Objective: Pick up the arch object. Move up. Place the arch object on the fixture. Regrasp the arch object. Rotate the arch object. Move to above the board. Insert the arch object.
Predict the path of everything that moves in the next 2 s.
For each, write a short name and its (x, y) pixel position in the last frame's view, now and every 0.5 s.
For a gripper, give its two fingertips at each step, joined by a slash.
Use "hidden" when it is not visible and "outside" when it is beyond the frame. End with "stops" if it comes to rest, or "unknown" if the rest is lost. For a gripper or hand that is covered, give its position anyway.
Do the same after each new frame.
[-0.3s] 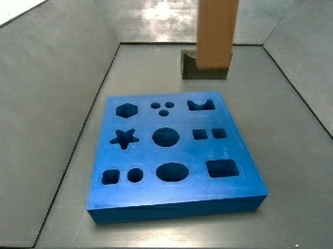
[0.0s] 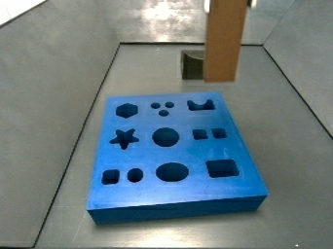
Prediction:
brown arch block: (224, 28) (219, 46) (215, 53) (208, 62) (204, 67)
gripper: (244, 10)/(216, 13) (236, 33)/(211, 35) (232, 40)/(208, 43) (222, 53)/(199, 56) (215, 59)/(193, 62)

